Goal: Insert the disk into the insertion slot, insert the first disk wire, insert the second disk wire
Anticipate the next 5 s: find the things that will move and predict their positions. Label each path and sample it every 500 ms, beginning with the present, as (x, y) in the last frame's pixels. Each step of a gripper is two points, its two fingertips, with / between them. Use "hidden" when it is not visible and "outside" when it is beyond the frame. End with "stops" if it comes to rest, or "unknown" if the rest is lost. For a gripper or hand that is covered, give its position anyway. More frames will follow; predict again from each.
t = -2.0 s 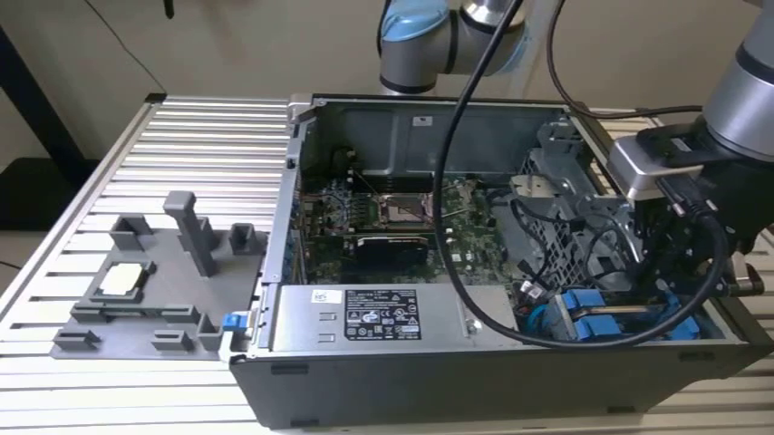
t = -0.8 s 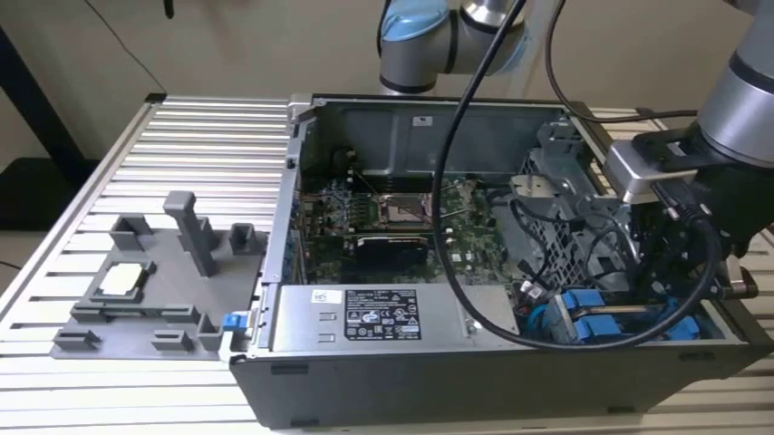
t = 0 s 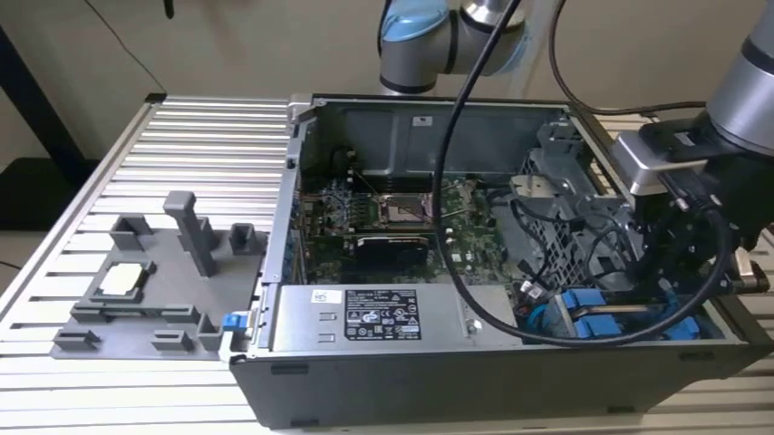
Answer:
gripper: (643, 275)/(652, 289) (655, 261)/(665, 276) (666, 248)/(677, 263) (669, 245)/(680, 260) (666, 245)/(677, 260) (653, 236)/(663, 251) (645, 224)/(654, 239) (635, 216)/(643, 231) (618, 213)/(626, 227) (604, 210)/(611, 224) (587, 208)/(593, 222)

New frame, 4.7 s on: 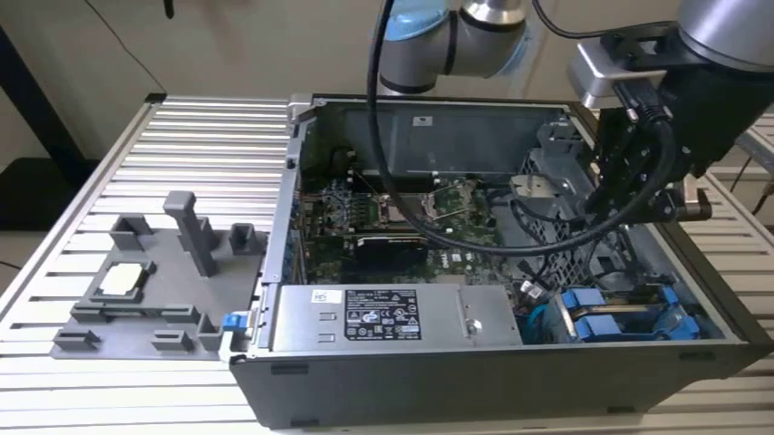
gripper: (596, 209)/(602, 223) (583, 208)/(590, 222) (575, 208)/(582, 222) (576, 212)/(583, 225) (569, 207)/(576, 220) (571, 215)/(578, 227) (569, 218)/(577, 231) stops

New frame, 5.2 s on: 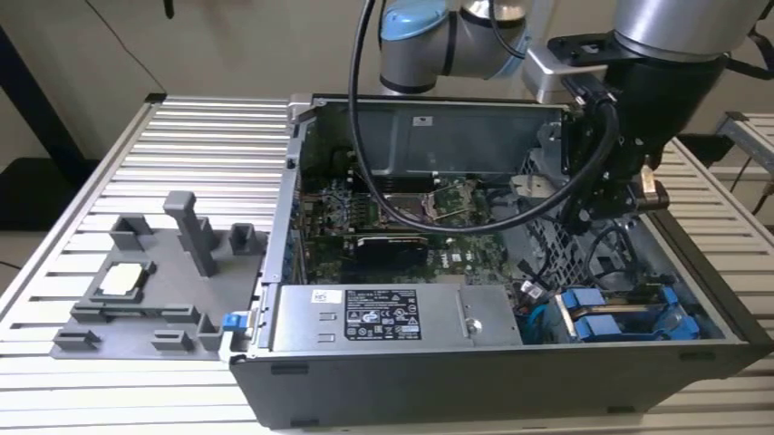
black disk cable with connector: (541, 226) (546, 227) (553, 230) (561, 234) (569, 238) (577, 241) (586, 244) (589, 245) (588, 244) (585, 240) (583, 238)
gripper: (572, 222)/(575, 227) (577, 229)/(581, 234) (587, 239)/(590, 245) (598, 250)/(601, 255) (611, 260)/(614, 266) (624, 270)/(628, 276) (637, 278)/(641, 284) (637, 279)/(642, 285) (635, 273)/(639, 280) (627, 260)/(631, 266) (627, 258)/(630, 265)

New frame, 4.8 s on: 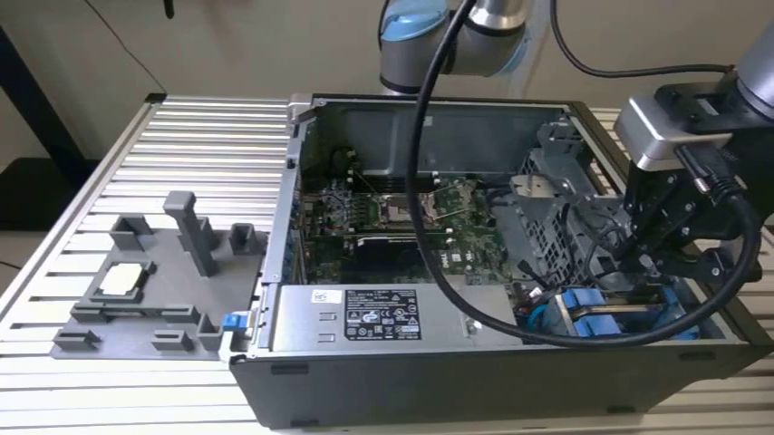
gripper: (626, 257)/(629, 263) (628, 262)/(632, 268) (627, 264)/(631, 270) (627, 268)/(630, 274) (626, 273)/(629, 279) (624, 278)/(627, 284) (625, 281)/(628, 287) stops

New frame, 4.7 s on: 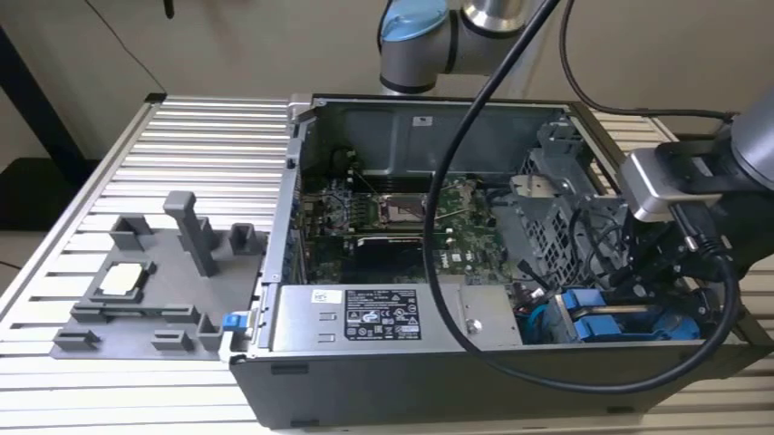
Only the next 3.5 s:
gripper: (622, 283)/(625, 289) (621, 285)/(623, 292) (619, 284)/(623, 293) (622, 278)/(628, 292) (633, 264)/(640, 278) (645, 249)/(653, 264) stops

